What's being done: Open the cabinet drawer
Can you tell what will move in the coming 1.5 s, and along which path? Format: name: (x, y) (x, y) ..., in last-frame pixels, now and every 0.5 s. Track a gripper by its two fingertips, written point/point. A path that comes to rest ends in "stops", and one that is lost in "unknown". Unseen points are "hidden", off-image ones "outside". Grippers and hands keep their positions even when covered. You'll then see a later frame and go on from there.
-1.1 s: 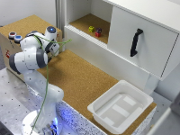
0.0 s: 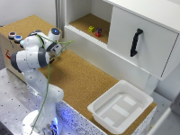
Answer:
wooden cabinet drawer: (40, 53) (41, 54) (44, 57) (48, 59)
gripper: (51, 52)/(49, 50) (52, 52)/(50, 51) (56, 55)/(55, 53) (62, 59)/(61, 57)

